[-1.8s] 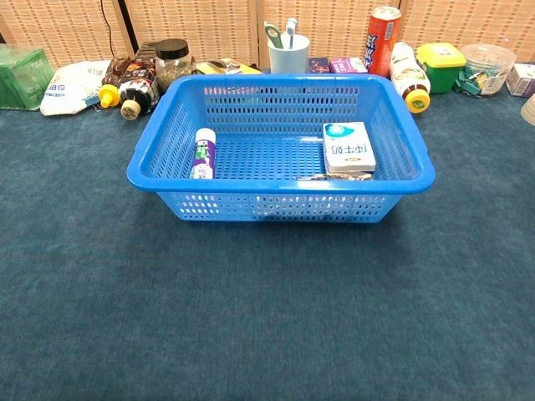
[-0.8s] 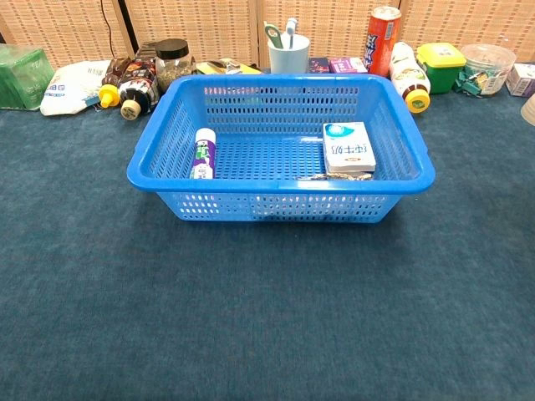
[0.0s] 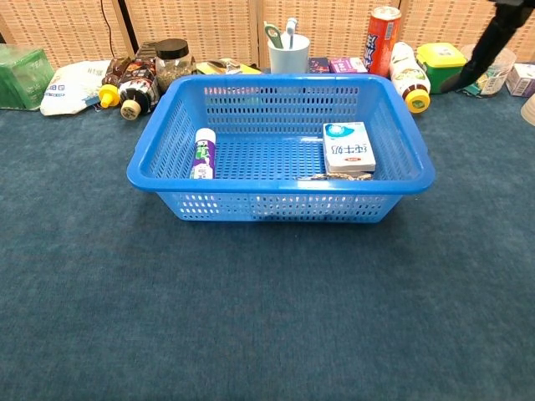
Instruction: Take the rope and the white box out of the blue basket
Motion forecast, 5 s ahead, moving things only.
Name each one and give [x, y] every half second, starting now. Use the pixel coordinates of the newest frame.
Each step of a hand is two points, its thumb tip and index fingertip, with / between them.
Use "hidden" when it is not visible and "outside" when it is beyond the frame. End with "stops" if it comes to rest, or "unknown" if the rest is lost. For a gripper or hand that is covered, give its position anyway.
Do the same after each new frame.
coiled beige speckled rope: [313, 192] [313, 192] [313, 192] [313, 192] [312, 192] [310, 191] [301, 189] [288, 158] [325, 64] [436, 12] [465, 87]
five-fingered robot hand: [441, 89]/[389, 0] [353, 127]/[283, 39] [344, 155]/[274, 84] [348, 178]/[276, 122] [357, 186]/[290, 149] [361, 192]/[301, 171] [345, 193]/[301, 173] [330, 175]/[297, 142] [361, 92]/[335, 49] [462, 40]/[443, 0] [496, 113]/[476, 70]

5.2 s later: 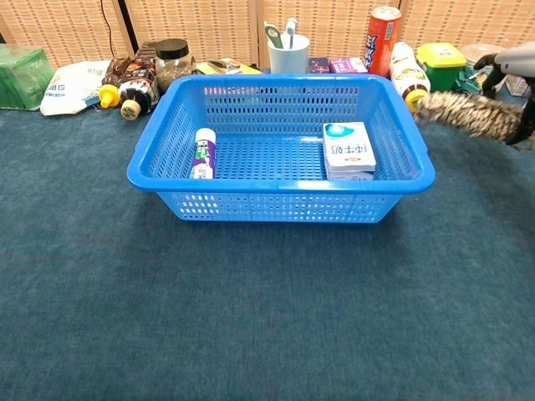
coiled beige speckled rope: [476, 118] [476, 145] stops
white milk box: [349, 151] [349, 151] [349, 151] [349, 151] [349, 151] [349, 151] [349, 151] [349, 151] [340, 143] [337, 109] [378, 32]
five-fingered robot hand: [509, 142]/[489, 98] [507, 130]/[469, 60] [479, 64]/[443, 0] [355, 91]/[301, 14] [321, 149]/[271, 78] [334, 174]/[290, 121] [341, 174]/[300, 128] [347, 173]/[313, 136] [338, 172]/[314, 140] [335, 145]/[310, 103] [370, 68]/[349, 18]

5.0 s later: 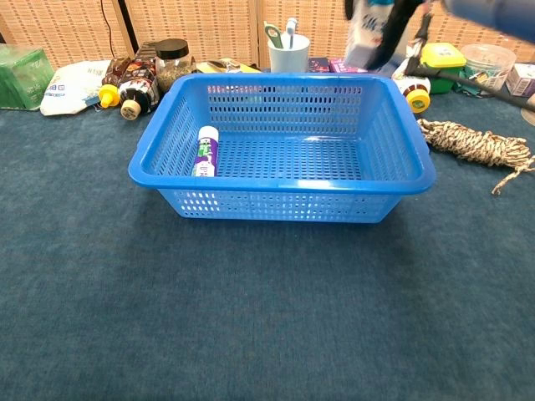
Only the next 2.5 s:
white milk box: [378, 32] [485, 30] [492, 101] [478, 123] [482, 119] [479, 115]
five-fingered robot hand: [370, 68]/[349, 18] [471, 61]/[455, 18] [488, 130]/[462, 98] [476, 153]/[442, 113] [489, 151]/[444, 93] [503, 125]/[456, 55]

